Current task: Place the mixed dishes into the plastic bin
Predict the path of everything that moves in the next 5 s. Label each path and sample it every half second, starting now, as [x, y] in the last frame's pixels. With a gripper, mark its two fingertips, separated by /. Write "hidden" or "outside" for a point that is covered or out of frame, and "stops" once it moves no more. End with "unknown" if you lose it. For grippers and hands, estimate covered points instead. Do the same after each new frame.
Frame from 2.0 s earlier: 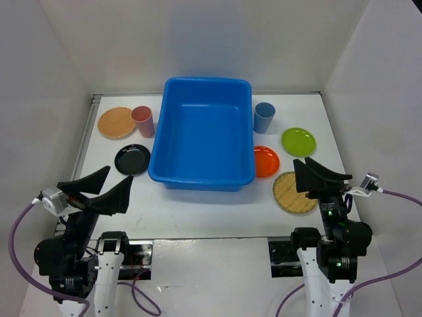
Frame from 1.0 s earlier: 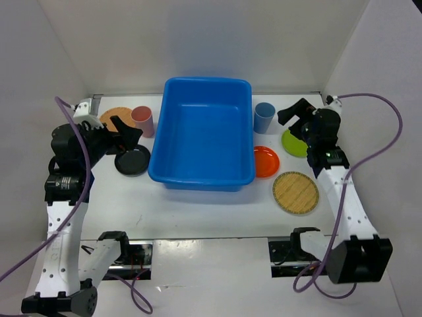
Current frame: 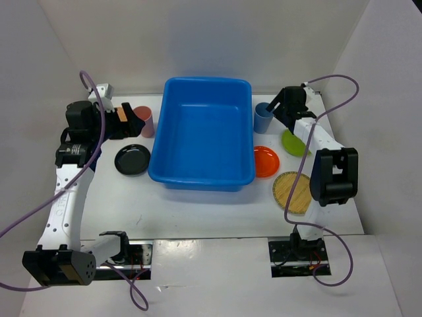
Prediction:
blue cup: [264, 118] [264, 118] [264, 109] [261, 91] [235, 120] [231, 143] [228, 157] stops
robot's left gripper: [123, 123]/[144, 122] [124, 123]/[145, 122] [124, 123]/[145, 121] [124, 122]/[145, 121] [121, 124]/[142, 121] [116, 129]/[137, 124] [114, 130]/[134, 123] [115, 118]/[134, 110] [119, 119]/[138, 112] [125, 122]/[141, 117] [132, 117]/[133, 117]
robot's right gripper: [270, 108]/[284, 119] [270, 111]/[280, 118] [276, 114]/[276, 114] [273, 86]/[273, 86] [247, 120]/[247, 120] [242, 142]/[242, 142] [239, 155]/[239, 155] [235, 156]/[238, 157] [230, 141]/[249, 144] [262, 134]/[281, 145] [287, 148]/[302, 165]

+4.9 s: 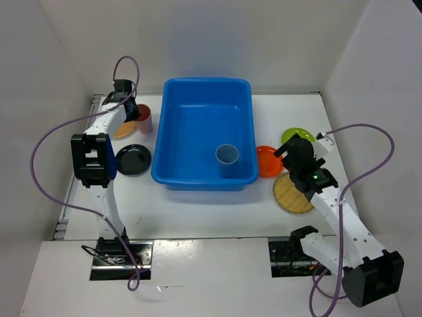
pink cup: [142, 118] [140, 99] [197, 93] [215, 128] [224, 144] [227, 152] [228, 156] stops
green plate: [299, 142] [299, 142] [299, 142] [299, 142] [299, 142] [299, 142] [299, 142] [299, 142] [298, 141] [296, 140] [284, 121]
robot's left gripper: [133, 119]/[134, 119] [128, 95]/[129, 95] [195, 91]/[196, 91] [213, 131]/[214, 132] [219, 138]/[220, 139] [219, 137]/[226, 141] [213, 116]/[232, 126] [202, 101]/[222, 111] [201, 103]/[221, 113] [198, 107]/[218, 116] [178, 108]/[199, 114]
robot's right gripper: [282, 149]/[298, 165] [305, 149]/[316, 169] [316, 154]/[325, 174] [317, 149]/[327, 168] [316, 160]/[324, 181] [312, 157]/[321, 178] [302, 160]/[311, 176] [304, 151]/[311, 165] [305, 152]/[308, 156] [307, 151]/[307, 151] [296, 128]/[296, 128]

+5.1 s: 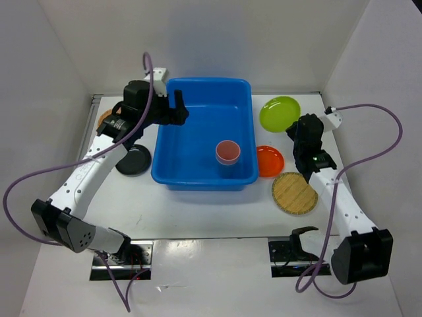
green plate: [280, 114] [249, 94] [216, 98] [211, 109] [210, 117] [209, 122] stops
black plate: [133, 159] [133, 159] [133, 159] [133, 159] [133, 159] [133, 159] [133, 159] [130, 146] [127, 133] [153, 91] [202, 103]
robot's left gripper: [165, 110]/[187, 112] [121, 126]/[140, 116] [121, 154]/[135, 140] [121, 170]/[134, 153] [123, 175]/[135, 158] [121, 181]/[132, 164] [121, 179]/[130, 164] [125, 170]/[125, 170] [115, 146]/[115, 146] [129, 92]/[129, 92] [186, 100]/[186, 100]
robot's right gripper: [296, 123]/[296, 123] [263, 96]/[263, 96] [232, 93]/[232, 93] [225, 103]/[225, 103] [224, 111]/[224, 111] [220, 114]/[224, 114] [214, 99]/[227, 99] [227, 74]/[244, 74] [253, 102]/[273, 110] [280, 121]/[296, 134] [282, 141]/[297, 153]

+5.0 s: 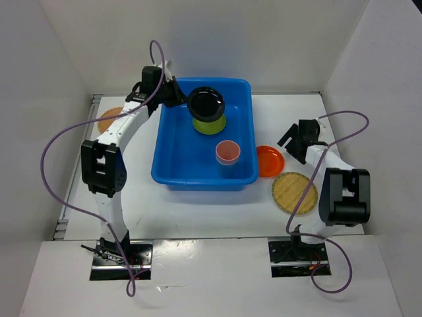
black plate: [206, 104] [204, 121] [206, 123] [209, 120] stops
orange plastic plate: [266, 161] [266, 161] [266, 161] [265, 155] [272, 149] [265, 124] [249, 102] [225, 102] [214, 104] [210, 113] [210, 120]
robot's left gripper: [188, 101]/[188, 101] [189, 118]/[189, 118] [190, 120]/[191, 120] [185, 124]/[198, 120] [182, 89]/[201, 86] [135, 101]/[155, 94] [115, 126]/[133, 115] [103, 146]/[116, 130] [99, 144]/[110, 128] [100, 145]/[111, 129] [103, 147]/[113, 130]
robot's right gripper: [281, 144]/[295, 156] [277, 154]/[287, 161] [277, 158]/[285, 163] [279, 160]/[280, 161] [286, 152]/[286, 152] [294, 131]/[294, 131] [269, 103]/[269, 103] [240, 99]/[240, 99] [229, 101]/[229, 101] [224, 110]/[225, 110] [218, 107]/[235, 109]

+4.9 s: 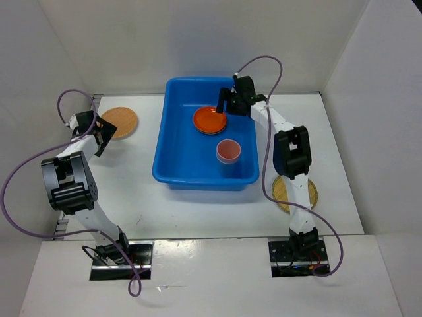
tan woven plate: [117, 122] [117, 122] [118, 122] [119, 120] [123, 118] [124, 113] [127, 104] [140, 81] [177, 96] [201, 108] [207, 110]
yellow bamboo plate: [295, 193] [295, 193] [295, 193] [295, 193] [295, 193] [295, 193] [295, 193] [295, 193] [293, 190] [291, 187] [289, 184]
robot's left gripper: [103, 147]/[113, 131] [107, 150]/[116, 134] [108, 144]/[115, 128] [113, 137]/[116, 132] [116, 134]/[117, 131] [111, 118]/[111, 118] [110, 106]/[110, 106] [118, 81]/[118, 81] [163, 92]/[163, 92] [184, 103]/[184, 103] [191, 104]/[191, 104]
robot's right gripper: [217, 111]/[232, 113] [249, 69]/[271, 76] [273, 136]/[288, 150] [274, 157]/[287, 172] [276, 164]/[290, 179] [274, 172]/[288, 187] [274, 175]/[288, 188] [276, 174]/[287, 184] [281, 177]/[281, 177] [280, 168]/[280, 168] [277, 157]/[277, 157]

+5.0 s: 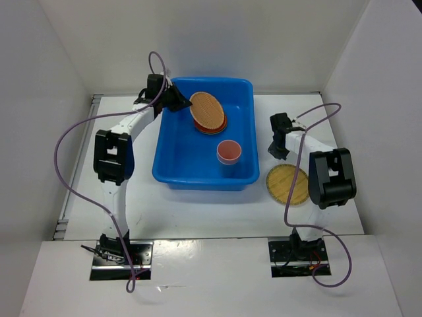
tan woven plate: [207, 110] [207, 113] [209, 114] [212, 111] [216, 117] [217, 121] stops
yellow bamboo plate: [289, 184] [289, 184] [289, 184] [289, 184] [289, 184] [289, 184] [286, 176] [281, 154] [279, 147] stops
robot's left gripper: [191, 104]/[191, 104] [192, 107]/[192, 107] [192, 114]/[192, 114] [195, 105]/[195, 105] [200, 113]/[200, 113] [191, 115]/[206, 108] [176, 80]/[196, 75] [150, 98]/[170, 92] [149, 102]/[169, 96] [152, 102]/[171, 97] [146, 103]/[163, 96]
robot's right gripper: [277, 156]/[277, 156] [279, 146]/[279, 147] [283, 157]/[283, 157] [285, 161]/[285, 162] [290, 169]/[290, 169] [286, 177]/[286, 177] [284, 172]/[284, 172] [278, 148]/[278, 148] [277, 129]/[278, 129] [284, 130]/[296, 147] [289, 150]/[293, 169]

